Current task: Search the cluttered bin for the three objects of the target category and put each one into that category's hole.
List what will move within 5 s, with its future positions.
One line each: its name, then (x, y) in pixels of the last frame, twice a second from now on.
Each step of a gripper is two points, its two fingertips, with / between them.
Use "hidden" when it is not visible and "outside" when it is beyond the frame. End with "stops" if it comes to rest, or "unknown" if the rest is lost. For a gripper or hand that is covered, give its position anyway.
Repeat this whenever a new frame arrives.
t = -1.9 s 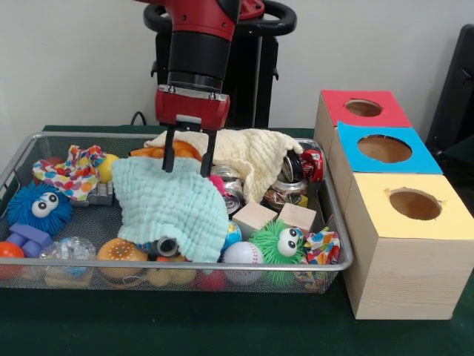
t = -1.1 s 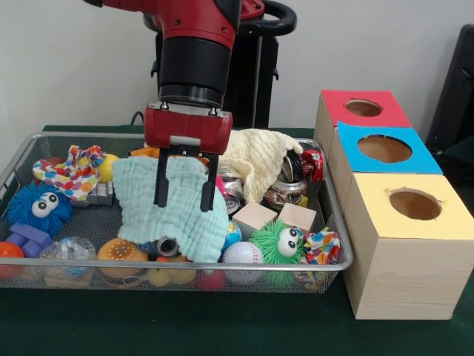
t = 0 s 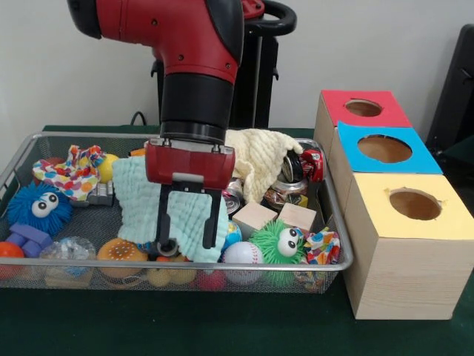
light blue cloth: (172, 206) (172, 206) (171, 209) (170, 212) (168, 214) (166, 216) stops
clear bottle: (167, 237) (167, 237) (168, 242) (168, 245) (167, 249) (165, 251) stops
gripper: (203, 244)/(168, 240) (191, 251)/(159, 248) (180, 255)/(149, 252) (181, 265)/(151, 262) (180, 269)/(150, 266) (177, 274)/(147, 273) (181, 275)/(150, 274) (181, 277)/(150, 277) (175, 277)/(153, 277) stops

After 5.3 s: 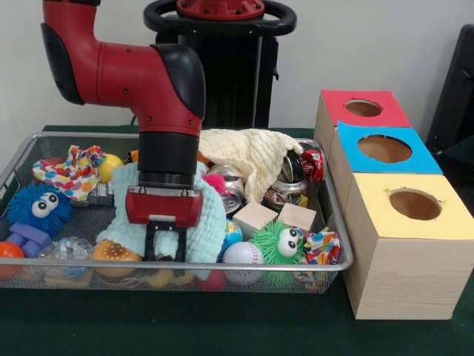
yellow plush duck: (170, 276) (169, 272) (167, 270) (166, 270) (165, 270) (165, 270) (165, 270) (165, 270) (165, 270) (164, 270) (159, 272)
light blue cloth: (167, 217) (170, 205) (172, 190) (174, 180) (173, 178) (173, 180) (173, 181) (172, 187) (173, 195) (173, 201) (167, 201)
clear bottle: (164, 251) (165, 232) (166, 210) (171, 200) (172, 205) (172, 209) (170, 209) (168, 210) (181, 225) (187, 232) (175, 233)
gripper: (174, 272)/(157, 271) (173, 251)/(156, 250) (173, 225)/(156, 223) (180, 216)/(164, 214) (181, 221)/(161, 219) (186, 223)/(160, 220) (182, 223)/(155, 220) (181, 221)/(153, 218) (205, 241)/(176, 240) (202, 253)/(173, 252) (189, 257)/(160, 255)

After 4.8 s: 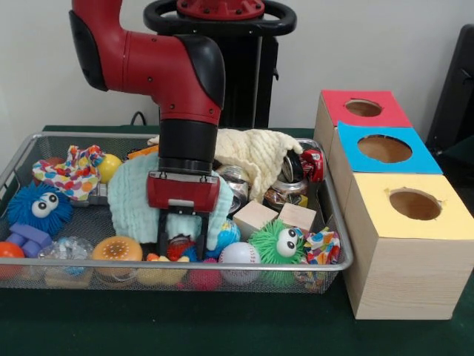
yellow plush duck: (162, 271) (155, 272) (150, 273) stops
clear bottle: (180, 233) (167, 233) (161, 233) stops
gripper: (196, 256)/(167, 254) (183, 256)/(154, 254) (175, 256)/(146, 253) (176, 256)/(147, 253) (176, 256)/(146, 253) (171, 252)/(140, 249) (166, 247)/(134, 243) (173, 259)/(141, 255) (172, 259)/(140, 255) (171, 259)/(139, 255) (169, 260)/(137, 258)

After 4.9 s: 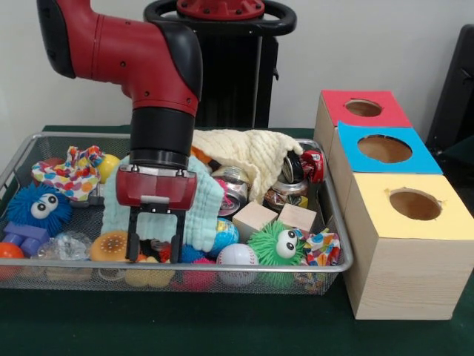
yellow plush duck: (150, 273) (150, 273) (150, 273) (152, 273) (156, 273) (161, 272) (161, 272) (176, 245) (184, 204) (209, 168) (256, 139)
light blue cloth: (162, 200) (162, 200) (162, 200) (162, 202) (163, 204) (165, 205) (165, 205) (176, 197) (169, 201) (166, 203) (166, 203)
toy hamburger: (115, 253) (115, 253) (115, 253) (116, 244) (117, 238) stops
gripper: (170, 260)/(137, 258) (169, 261)/(136, 260) (164, 263)/(132, 263) (160, 267)/(132, 268) (172, 277)/(143, 279) (168, 283)/(161, 283) (168, 282)/(161, 283) (181, 261)/(174, 261) (187, 213)/(179, 213) (212, 174)/(204, 174) (260, 148)/(252, 148)

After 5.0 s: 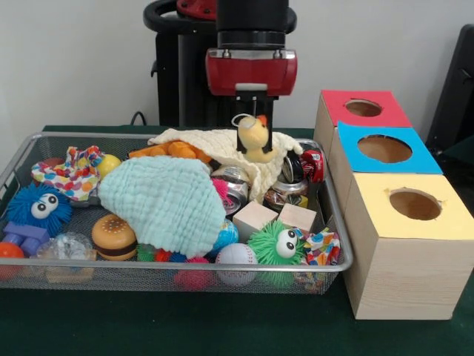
yellow plush duck: (256, 139) (281, 121) (301, 101) (317, 77) (328, 66) (328, 76) (335, 92) (356, 98) (357, 93) (347, 92) (346, 93)
gripper: (260, 148)/(252, 148) (284, 129)/(276, 129) (301, 108)/(294, 108) (316, 83)/(309, 82) (327, 71)/(320, 70) (326, 77)/(320, 76) (332, 97)/(326, 96) (354, 105)/(348, 103) (353, 96)/(347, 94) (344, 97)/(338, 95) (343, 98)/(337, 96)

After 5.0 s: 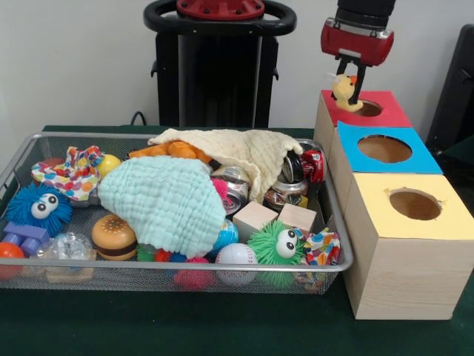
yellow plush duck: (346, 93) (363, 91) (372, 89) (364, 88) (357, 88) (351, 85) (347, 85) (348, 85) (349, 85) (351, 90) (353, 95)
gripper: (343, 98)/(337, 96) (358, 95)/(352, 94) (370, 93)/(364, 92) (364, 93)/(358, 92) (354, 92)/(349, 90) (350, 91)/(345, 89) (342, 88)/(337, 87) (344, 89)/(339, 88) (345, 89)/(340, 88) (345, 93)/(340, 91) (349, 99)/(344, 97)

